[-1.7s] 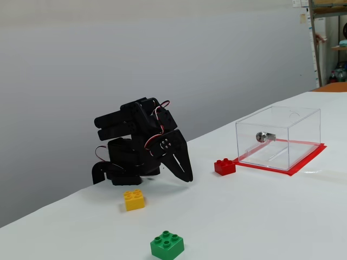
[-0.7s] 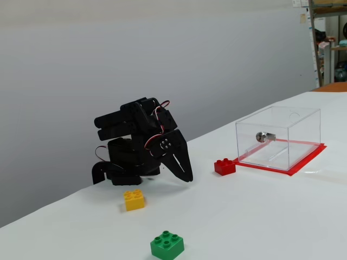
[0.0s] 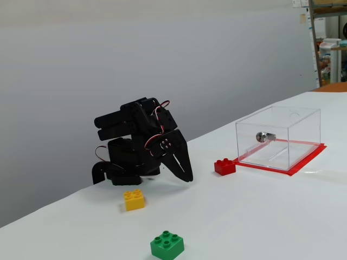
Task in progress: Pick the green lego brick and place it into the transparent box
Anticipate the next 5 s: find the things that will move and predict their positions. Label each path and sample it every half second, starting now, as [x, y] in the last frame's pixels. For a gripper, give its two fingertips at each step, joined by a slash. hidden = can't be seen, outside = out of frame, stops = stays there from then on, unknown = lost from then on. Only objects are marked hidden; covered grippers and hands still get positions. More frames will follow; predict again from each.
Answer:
gripper: [191, 180]/[191, 180] [189, 178]/[189, 178] [192, 165]/[192, 165] [183, 156]/[183, 156] [170, 170]/[170, 170] [164, 191]/[164, 191] [163, 207]/[149, 212] [165, 216]/[142, 227] [171, 207]/[137, 226] [174, 214]/[137, 235] [178, 225]/[140, 247]

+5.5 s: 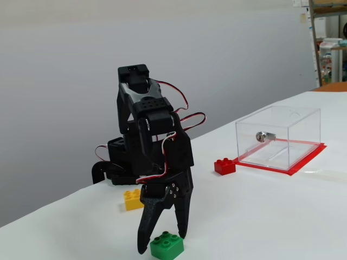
green lego brick: [167, 245] [167, 245] [177, 240] [169, 209] [173, 162] [202, 100] [228, 65] [236, 60] [250, 76] [269, 92] [278, 116]
gripper: [178, 234]/[141, 259] [179, 239]/outside [174, 243]/[160, 252] [168, 235]/[152, 242] [181, 177]/[162, 179] [221, 114]/[207, 115] [239, 81]/[235, 81] [241, 69]/[244, 69] [244, 90]/[251, 90] [260, 99]/[268, 100] [262, 101]/[274, 102]

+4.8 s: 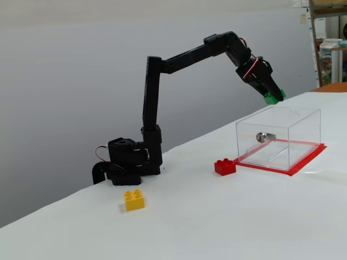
green lego brick: [275, 96] [282, 146] [274, 158] stops
gripper: [262, 101]/[271, 102] [262, 100]/[280, 102] [265, 101]/[270, 102] [256, 83]/[256, 83] [225, 81]/[225, 81] [198, 98]/[198, 98] [197, 125]/[197, 125] [198, 163]/[198, 163] [203, 178]/[203, 178] [187, 182]/[187, 182] [187, 182]/[187, 182]

